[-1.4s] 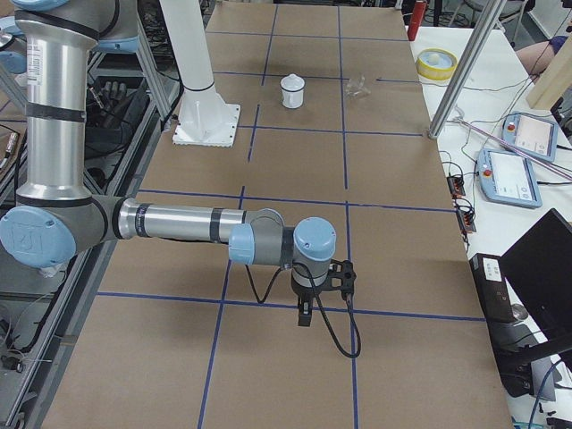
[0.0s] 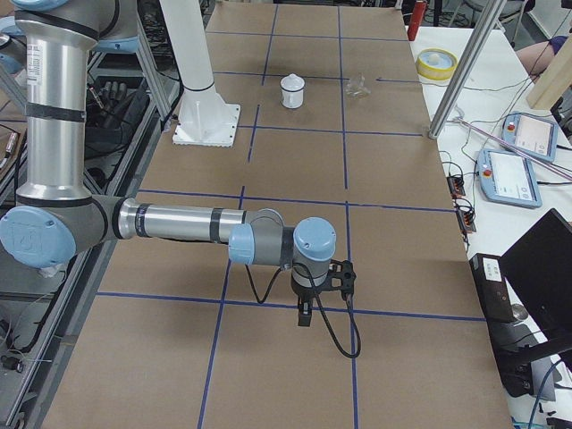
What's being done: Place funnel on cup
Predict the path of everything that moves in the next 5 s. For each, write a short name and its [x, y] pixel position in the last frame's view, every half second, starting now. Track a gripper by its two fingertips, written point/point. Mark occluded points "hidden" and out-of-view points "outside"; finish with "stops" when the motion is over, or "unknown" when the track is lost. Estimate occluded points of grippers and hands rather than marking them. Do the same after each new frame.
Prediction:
white lid with knob: [292, 81] [292, 81] [292, 81] [292, 81] [292, 81] [292, 81] [292, 81] [293, 82] [295, 78] [298, 67] [301, 56]
robot's left gripper: outside outside/[329, 3] [322, 23]/[328, 28] [313, 49]/[321, 56] [297, 67]/[306, 76] [293, 72]/[302, 81] [289, 76]/[297, 84] [290, 78]/[295, 84] [291, 79]/[295, 82] [298, 57]/[302, 60] [299, 50]/[303, 53]

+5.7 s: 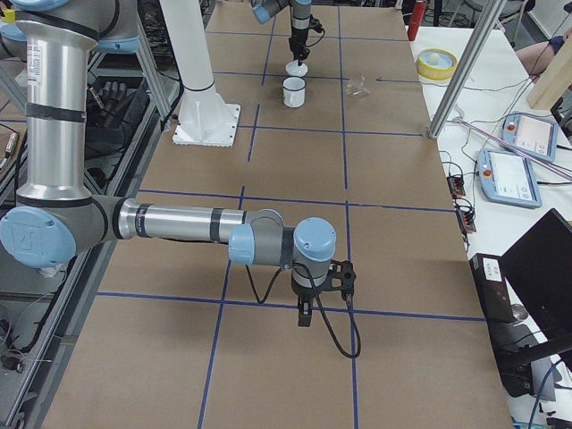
white lid with knob: [297, 68] [293, 74] [292, 76] stops
robot's left gripper: [294, 66]/[298, 69] [292, 73]/[295, 77] [289, 73]/[294, 78] [297, 69]/[306, 75] [325, 65]/[338, 65] [345, 70]/[359, 64] [348, 75]/[362, 68] [355, 79]/[368, 71] [358, 79]/[371, 70] stops

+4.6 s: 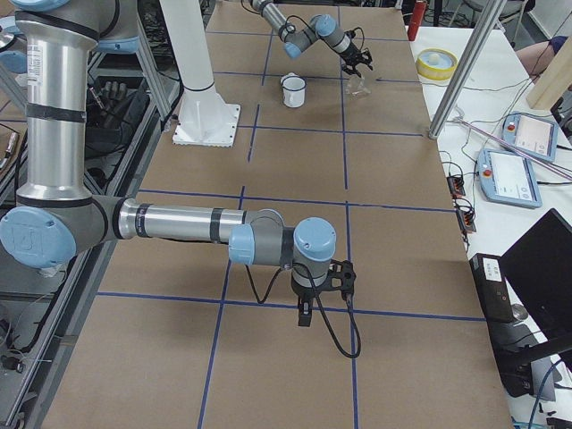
clear funnel: [357, 88] [358, 87] [358, 87] [358, 86] [353, 79] [347, 72] [329, 65] [311, 59] [300, 61] [291, 66] [291, 70]
robot's left gripper: [359, 79]/[370, 72] [360, 79]/[368, 74] [361, 80]/[365, 77] [362, 79]/[363, 78] [363, 74]/[364, 74] [354, 67]/[354, 66] [333, 65]/[334, 65] [320, 60]/[321, 60] [308, 65]/[309, 65] [300, 74]/[300, 74] [301, 78]/[302, 79]

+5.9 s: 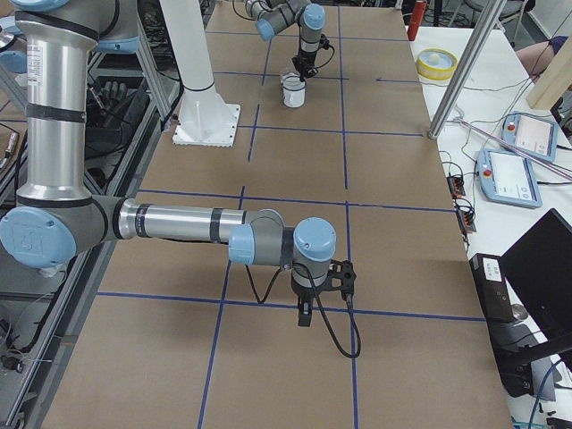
robot's left gripper: [300, 84]/[301, 84] [301, 85]/[302, 86] [301, 86]/[302, 86] [300, 85]/[304, 89] [300, 70]/[312, 82] [325, 41]/[331, 53] [333, 9]/[333, 19] outside outside outside outside

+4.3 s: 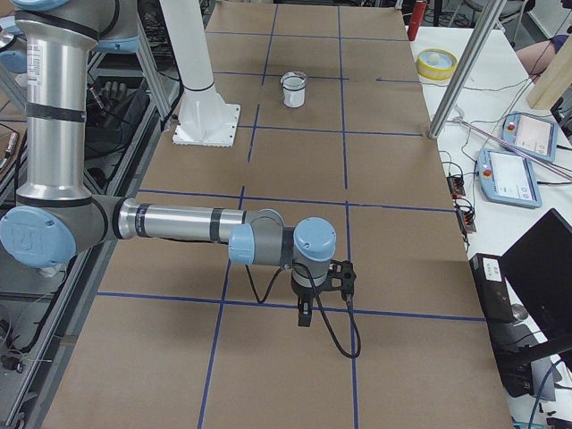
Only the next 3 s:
robot's left gripper: outside outside outside/[324, 1] outside/[319, 4] outside/[318, 1] stops

